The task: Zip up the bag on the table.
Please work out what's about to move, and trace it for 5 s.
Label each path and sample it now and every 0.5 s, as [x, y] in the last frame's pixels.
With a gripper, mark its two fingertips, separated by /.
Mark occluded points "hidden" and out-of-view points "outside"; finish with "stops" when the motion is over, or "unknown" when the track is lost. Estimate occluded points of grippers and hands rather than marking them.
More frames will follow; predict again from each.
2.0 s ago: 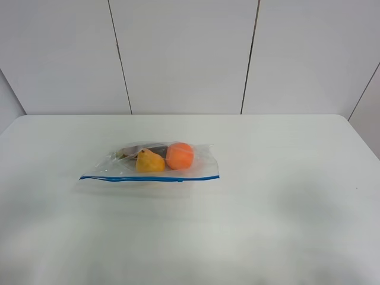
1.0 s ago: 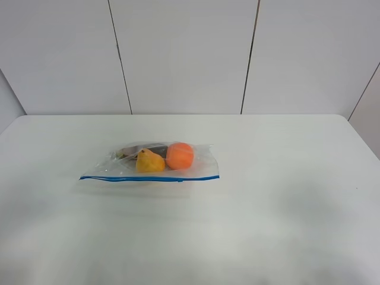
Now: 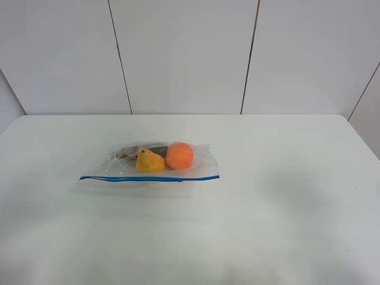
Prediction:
left gripper: outside outside outside outside outside outside outside outside outside [146, 174]/[128, 147] [171, 193]/[157, 169]
right gripper: outside outside [236, 155]/[251, 170] [200, 174]/[211, 184] [201, 170]/[202, 173] [201, 170]/[202, 173] [200, 174]/[202, 177] [199, 175]/[201, 179] [198, 177]/[200, 180] stops

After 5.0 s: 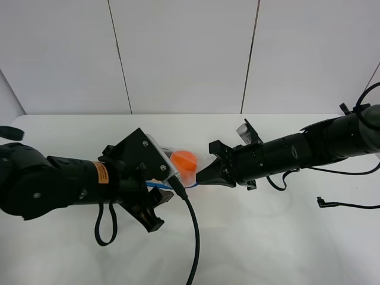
left gripper: [173, 194]/[159, 171] [181, 200]/[169, 179] [184, 194]/[176, 180] [174, 192]/[171, 188] [151, 187]/[149, 183] [128, 182]/[126, 179] [108, 178]/[106, 175] [95, 176]/[93, 173] [81, 174]/[80, 171] [63, 164]/[67, 150] [45, 153]/[55, 129]

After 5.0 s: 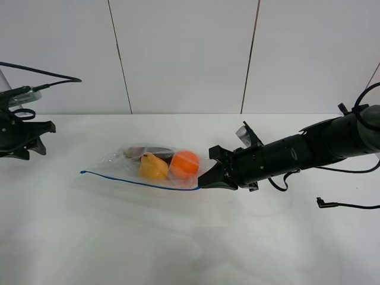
left gripper: [45, 153]/[55, 129] [37, 127]/[40, 105] [40, 99]/[37, 80] outside outside outside outside outside outside outside outside
right gripper: [198, 182]/[199, 186] [198, 182]/[199, 186] [198, 183]/[200, 186] [198, 184]/[200, 188] [199, 185]/[201, 188] [199, 186]/[201, 189] [199, 186]/[201, 190] [199, 188]/[201, 191] [199, 188]/[202, 192] [195, 187]/[206, 193] [191, 186]/[210, 193]

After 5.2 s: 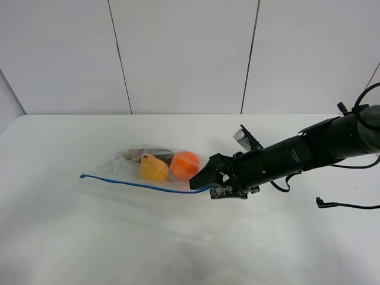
right gripper: [190, 185]/[211, 194] [204, 170]/[226, 178] [245, 151]/[273, 151] [270, 140]/[304, 139] [296, 123]/[334, 123] [326, 104]/[369, 106] outside outside outside outside outside

